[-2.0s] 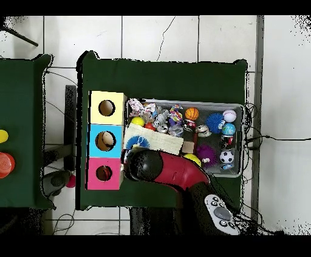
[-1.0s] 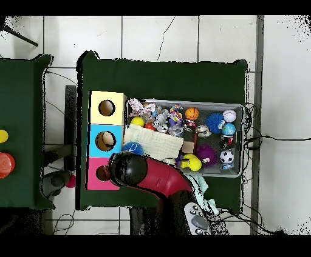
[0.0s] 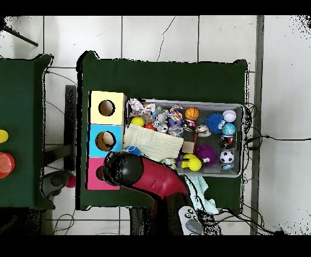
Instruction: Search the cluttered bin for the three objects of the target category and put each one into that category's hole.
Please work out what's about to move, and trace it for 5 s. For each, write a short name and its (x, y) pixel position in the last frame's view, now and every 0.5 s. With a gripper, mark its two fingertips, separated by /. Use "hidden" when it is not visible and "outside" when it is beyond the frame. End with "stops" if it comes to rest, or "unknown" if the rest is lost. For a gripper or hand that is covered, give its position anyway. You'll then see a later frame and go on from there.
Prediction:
blue spiky ball: (132, 155) (132, 156) (132, 157) (142, 162) (149, 164) (149, 164) (149, 164) (149, 164) (149, 164) hidden hidden
gripper: (121, 160)/(121, 160) (120, 160)/(121, 160) (120, 162)/(120, 162) (114, 164)/(123, 169) (112, 168)/(121, 173) (115, 169)/(124, 173) (126, 168)/(136, 171) (136, 157)/(146, 160) (141, 150)/(151, 152) (145, 146)/(155, 149) (150, 149)/(159, 151)

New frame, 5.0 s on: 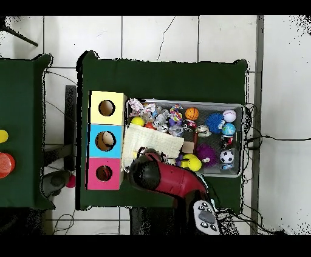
gripper: (150, 149)/(159, 151) (148, 148)/(157, 151) (143, 147)/(152, 150) (139, 150)/(148, 153) (136, 153)/(145, 156) (136, 154)/(145, 157) (141, 156)/(141, 156) (140, 158)/(140, 158) (136, 165)/(136, 165) (136, 166)/(136, 166) (129, 164)/(139, 166)

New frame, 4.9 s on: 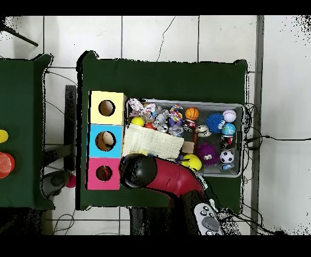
yellow plush duck: (139, 156) (139, 156) (139, 156) (139, 156) (140, 155) (141, 153) (141, 151) (142, 149) (142, 148) stops
gripper: (130, 164)/(139, 167) (129, 162)/(138, 164) (133, 162)/(142, 164) (135, 166)/(144, 167) (136, 166)/(145, 167) (138, 160)/(147, 162) (138, 158)/(147, 159) (138, 154)/(148, 155) (138, 151)/(148, 152) (138, 150)/(148, 152) (139, 148)/(149, 149)

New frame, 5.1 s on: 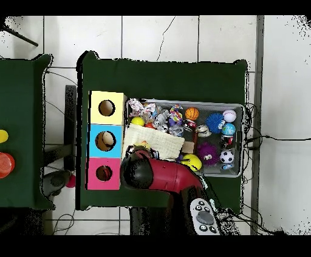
yellow plush duck: (142, 146) (142, 145) (143, 143) (144, 133) (145, 126) stops
gripper: (139, 146)/(149, 148) (139, 145)/(149, 146) (139, 143)/(149, 145) (140, 139)/(150, 141) (140, 137)/(150, 138) (141, 132)/(151, 134) (144, 125)/(153, 126) (145, 121)/(155, 122) (149, 122)/(158, 123) (150, 124)/(159, 125) (151, 122)/(161, 123)

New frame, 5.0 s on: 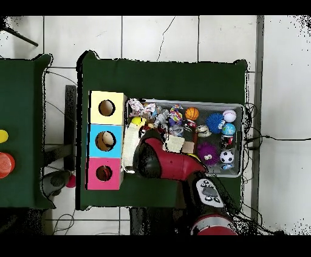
yellow plush duck: (147, 126) (147, 126) (145, 125) (143, 126) (143, 128) (146, 129) (151, 128) (154, 128) (162, 129) (162, 127) (157, 126)
gripper: (151, 122)/(161, 123) (153, 119)/(162, 120) (144, 119)/(153, 120) (139, 125)/(148, 126) (138, 129)/(148, 130) (142, 129)/(151, 130) (151, 130)/(151, 130) (153, 129)/(153, 129) (162, 130)/(162, 130) (163, 127)/(163, 127) (157, 125)/(157, 125)

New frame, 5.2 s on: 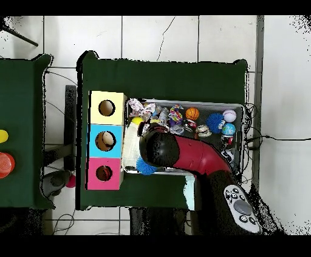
yellow plush duck: (155, 126) (150, 126) hidden hidden hidden (112, 154) (107, 164) (107, 168) stops
gripper: (153, 125)/(153, 125) (149, 126)/(149, 126) (145, 125)/(145, 125) (136, 129)/(136, 129) (126, 138)/(126, 138) (116, 148)/(116, 148) (113, 158)/(113, 158) (113, 161)/(113, 161) stops

